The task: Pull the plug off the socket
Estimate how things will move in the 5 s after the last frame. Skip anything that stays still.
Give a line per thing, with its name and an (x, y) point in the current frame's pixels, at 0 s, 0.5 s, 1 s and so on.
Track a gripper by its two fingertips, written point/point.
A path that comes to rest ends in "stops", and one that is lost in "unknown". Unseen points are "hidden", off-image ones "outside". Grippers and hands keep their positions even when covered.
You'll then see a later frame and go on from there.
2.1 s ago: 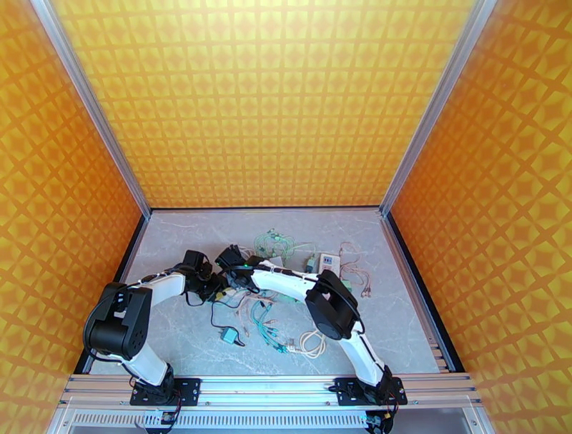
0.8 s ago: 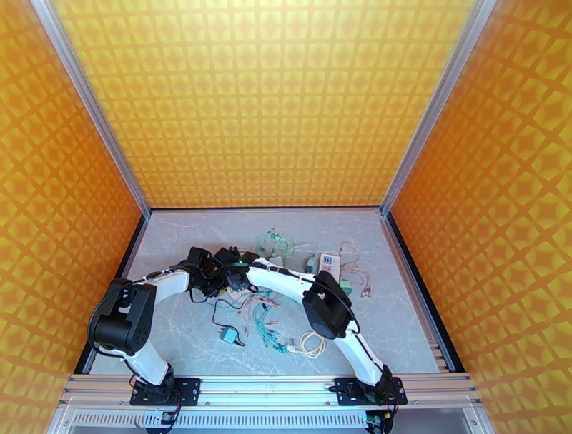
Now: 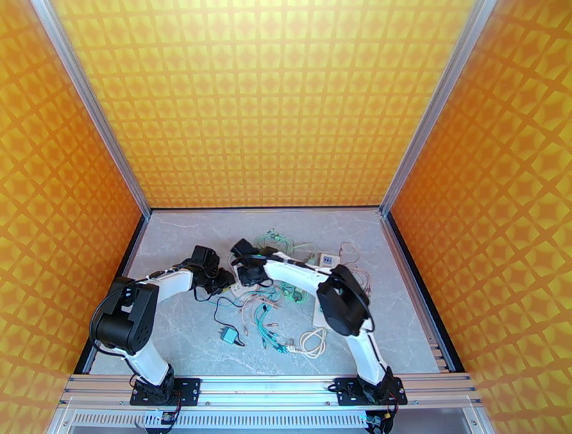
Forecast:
round white power socket: (243, 285) (243, 285) (245, 285) (243, 286) (243, 286) (244, 285) (243, 285) (228, 286) (218, 288) (211, 291) (207, 293)
white charger plug: (239, 269) hidden (241, 269) (240, 270) hidden hidden (240, 269) (226, 270) (218, 272) (210, 274) (206, 276)
left gripper: (233, 281)/(227, 291) (232, 281)/(226, 291) (235, 281)/(228, 291) (237, 285)/(229, 296) (236, 285)/(228, 296) (237, 285)/(229, 295) (234, 283)/(226, 294) (217, 282)/(210, 292) (208, 283)/(201, 294) (201, 286)/(193, 297) (195, 288)/(184, 302)
right gripper: (243, 283)/(244, 271) (240, 287)/(243, 276) (247, 283)/(247, 271) (242, 284)/(243, 272) (239, 286)/(241, 275) (241, 285)/(242, 273) (246, 281)/(245, 268) (256, 267)/(256, 256) (254, 262)/(255, 252) (248, 261)/(251, 251) (244, 261)/(248, 250)

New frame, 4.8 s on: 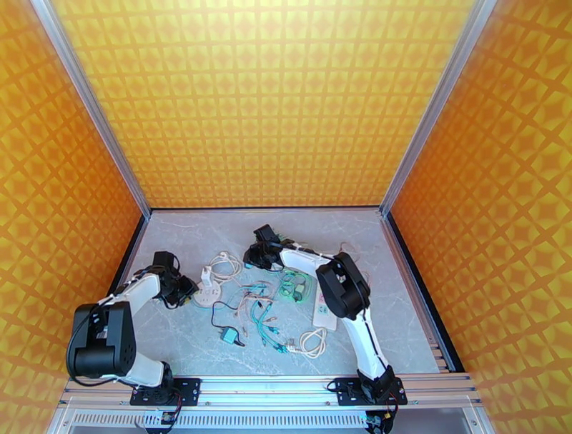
round white power socket: (207, 293) (207, 293) (207, 293) (207, 293) (207, 293) (213, 288) stops
left gripper: (197, 288)/(188, 302) (195, 285)/(183, 300) (202, 274)/(198, 287) (211, 270)/(210, 282) (213, 271)/(210, 282) (215, 267)/(213, 278) (221, 264)/(215, 275) (223, 264)/(217, 275) (224, 264)/(219, 275) (221, 271)/(214, 280) (223, 265)/(216, 275)
right gripper: (246, 261)/(249, 251) (241, 261)/(245, 248) (233, 263)/(236, 249) (239, 268)/(240, 254) (234, 280)/(236, 267) (227, 282)/(230, 270) (226, 286)/(228, 275) stops

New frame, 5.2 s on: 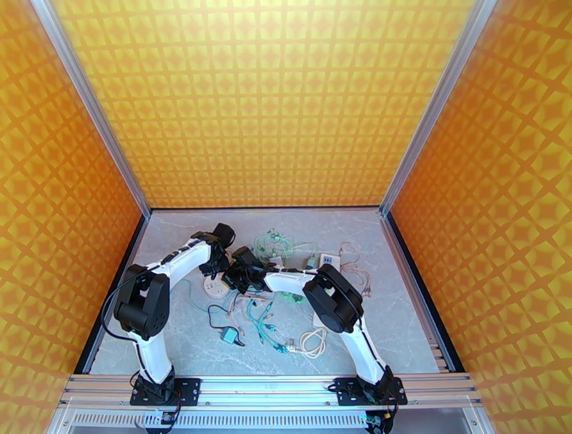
white charger plug: hidden hidden (194, 262) (185, 260) (192, 256) (208, 245) stops
left gripper: (224, 263)/(217, 273) (215, 260)/(205, 271) (201, 257)/(190, 267) (193, 257)/(181, 265) (200, 254)/(188, 260) (216, 245)/(206, 249) (215, 246)/(203, 249) (209, 248)/(200, 255) (179, 254)/(193, 268) (148, 272)/(182, 275) (149, 274)/(183, 267)
right gripper: (224, 284)/(225, 274) (224, 283)/(225, 274) (224, 274)/(226, 263) (239, 263)/(241, 249) (260, 269)/(262, 255) (265, 273)/(267, 259) (267, 273)/(269, 259) (266, 272)/(270, 258) (292, 268)/(311, 262) (331, 268)/(369, 272) (336, 268)/(371, 271)

